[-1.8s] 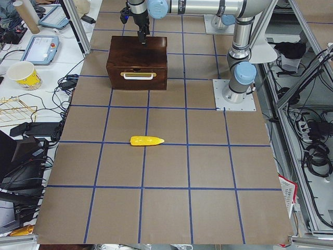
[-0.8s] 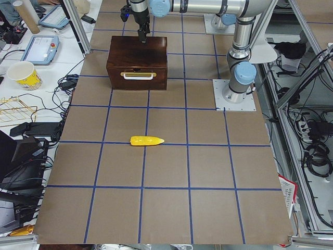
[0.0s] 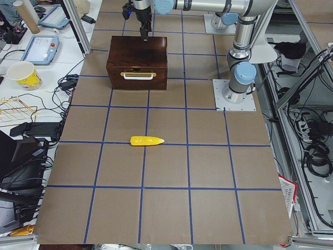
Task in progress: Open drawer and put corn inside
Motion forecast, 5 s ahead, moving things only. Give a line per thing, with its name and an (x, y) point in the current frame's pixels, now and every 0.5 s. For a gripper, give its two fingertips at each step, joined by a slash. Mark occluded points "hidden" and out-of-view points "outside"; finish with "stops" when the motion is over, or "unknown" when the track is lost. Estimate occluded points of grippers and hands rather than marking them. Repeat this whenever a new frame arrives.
robot's left gripper: (147, 44)/(150, 33) (147, 43)/(150, 33) (147, 44)/(149, 33) (142, 48)/(144, 37) (140, 58)/(141, 46) (137, 71)/(138, 56) (130, 83)/(133, 69) (128, 90)/(131, 76) (130, 91)/(132, 77) (132, 91)/(134, 77) (132, 90)/(135, 76)

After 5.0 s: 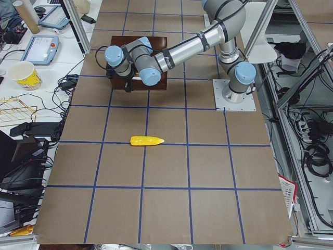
robot's left gripper: (132, 90)/(135, 76) (132, 90)/(135, 76) (133, 91)/(135, 77) (133, 91)/(135, 77) (133, 92)/(136, 78) (132, 92)/(135, 79) (130, 93)/(133, 80) (129, 95)/(133, 81) (128, 95)/(132, 81) stops

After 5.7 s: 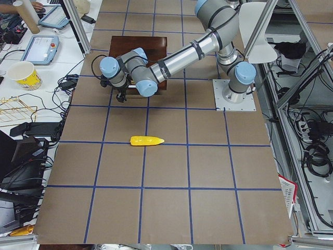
wooden drawer with white handle: (137, 78) (137, 80) (136, 82) stops
robot's left gripper: (125, 99)/(130, 86) (125, 103)/(130, 89) (124, 105)/(129, 92) (122, 107)/(128, 93) (122, 109)/(129, 96) (123, 108)/(129, 94) (127, 119)/(132, 104) (131, 132)/(135, 116) (135, 138)/(137, 123) (137, 144)/(138, 130) (139, 145)/(140, 131)

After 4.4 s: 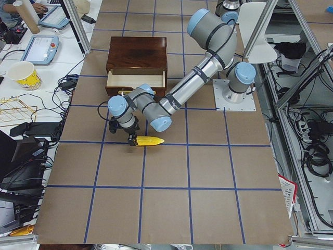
yellow corn cob: (146, 141) (146, 141) (146, 141) (144, 140) (142, 139) (139, 123) (136, 104) (132, 85) (133, 80) (136, 79) (139, 81)
robot's left gripper: (137, 144)/(138, 130) (139, 145)/(140, 131) (140, 146)/(141, 133) (140, 143)/(140, 137) (135, 141)/(136, 137) (129, 130)/(130, 126) (126, 105)/(127, 102) (124, 84)/(125, 81) (125, 76)/(125, 73) (129, 81)/(129, 78) (132, 83)/(132, 80)

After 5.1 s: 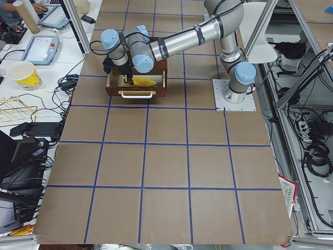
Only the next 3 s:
robot's left gripper: (133, 84)/(133, 80) (131, 86)/(132, 74) (129, 78)/(130, 66) (131, 56)/(133, 44) (139, 46)/(142, 35) (145, 45)/(147, 34) (148, 45)/(150, 34)

